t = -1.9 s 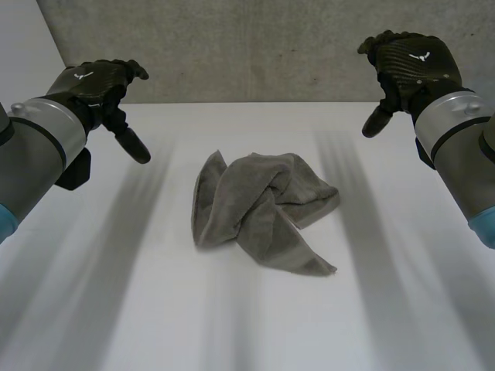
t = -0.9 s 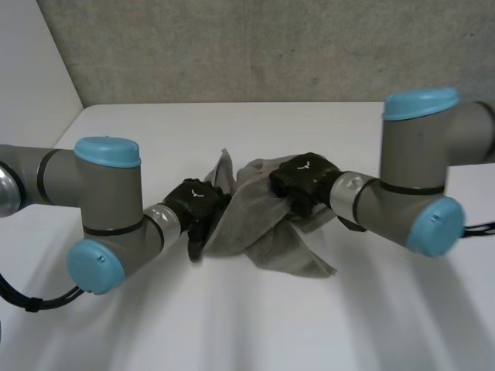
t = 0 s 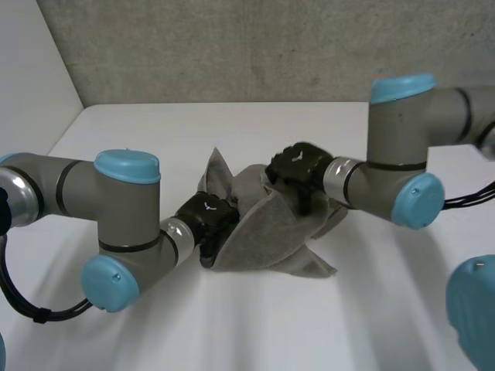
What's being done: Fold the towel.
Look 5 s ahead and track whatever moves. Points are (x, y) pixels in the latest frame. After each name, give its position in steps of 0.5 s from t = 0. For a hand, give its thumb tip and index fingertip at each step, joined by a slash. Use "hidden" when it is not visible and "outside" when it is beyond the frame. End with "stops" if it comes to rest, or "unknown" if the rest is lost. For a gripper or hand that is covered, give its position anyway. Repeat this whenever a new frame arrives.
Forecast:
gray towel: (272, 216) (281, 224) (280, 220) (279, 216) (280, 161) (274, 130) (230, 192) (234, 195) (229, 192) (229, 190) (217, 175)
left hand: (207, 264)/(234, 221) (222, 290)/(251, 243) (217, 261)/(243, 218) (213, 232)/(236, 194) (200, 141)/(220, 108) (151, 129)/(165, 103) (143, 233)/(163, 193) (141, 236)/(161, 197) (117, 211)/(130, 178) (113, 198)/(125, 169) (101, 165)/(109, 133)
right hand: (304, 212)/(271, 180) (305, 199)/(283, 183) (300, 188)/(279, 171) (296, 177)/(275, 158) (306, 85)/(286, 57) (320, 114)/(294, 75) (324, 237)/(299, 196) (323, 251)/(315, 202) (312, 250)/(302, 205) (292, 240)/(282, 214) (313, 175)/(297, 149)

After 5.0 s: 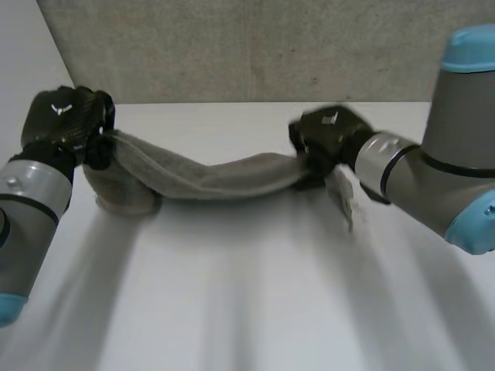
gray towel: (217, 175) (236, 207) (240, 213) (239, 212) (239, 209) (238, 215) (231, 228) (230, 228) (232, 227) (243, 220) (255, 212)
left hand: (101, 165)/(109, 133) (108, 191)/(116, 160) (112, 201)/(121, 170) (112, 204)/(122, 173) (113, 215)/(126, 174) (113, 257)/(141, 178) (108, 277)/(138, 205) (106, 289)/(133, 239) (103, 288)/(127, 258) (95, 239)/(114, 214) (87, 190)/(101, 170)
right hand: (313, 175)/(297, 149) (327, 236)/(300, 188) (351, 278)/(327, 232) (355, 279)/(337, 242) (364, 250)/(347, 222) (398, 221)/(383, 191) (398, 227)/(382, 197) (399, 229)/(384, 200) (402, 226)/(386, 197) (406, 202)/(388, 176) (411, 177)/(389, 154)

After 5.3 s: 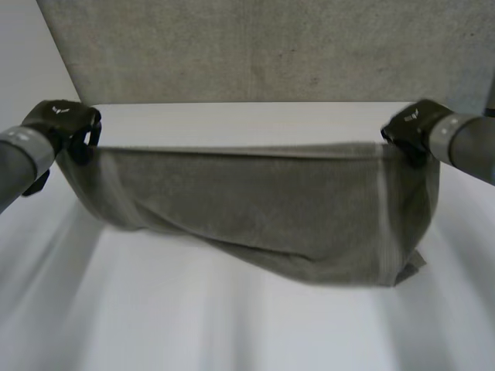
gray towel: (261, 207) (247, 138) (246, 151) (252, 141) (257, 131) (237, 123) (253, 192) (258, 203) (263, 199) (263, 200) (307, 206)
left hand: (82, 160)/(93, 144) (88, 103)/(96, 83) (102, 143)/(110, 123) (89, 107)/(99, 85) (76, 71)/(87, 48) (75, 99)/(84, 78) (91, 189)/(104, 165) (114, 179)/(127, 158) (124, 172)/(132, 129) (121, 192)/(133, 127) (121, 202)/(134, 131)
right hand: (414, 163)/(390, 141) (397, 111)/(381, 85) (386, 158)/(368, 131) (402, 105)/(387, 77) (419, 53)/(405, 23) (412, 116)/(395, 85) (414, 192)/(393, 164) (406, 187)/(388, 166) (398, 177)/(384, 135) (405, 218)/(389, 176) outside

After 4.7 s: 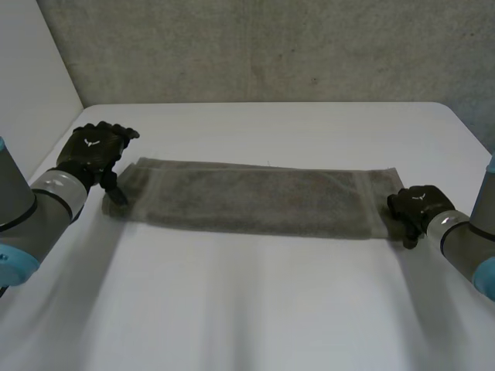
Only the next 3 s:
gray towel: (263, 200) (336, 210) (305, 213) (293, 214) (315, 216) (286, 218) (288, 219)
left hand: (123, 204)/(137, 136) (119, 200)/(132, 128) (138, 202)/(155, 129) (155, 206)/(174, 132) (166, 201)/(187, 125) (198, 181)/(218, 100) (248, 230)/(267, 159)
right hand: (409, 246)/(393, 214) outside outside (352, 225)/(327, 189) (369, 225)/(349, 193) (271, 229)/(248, 189) (333, 232)/(311, 171)

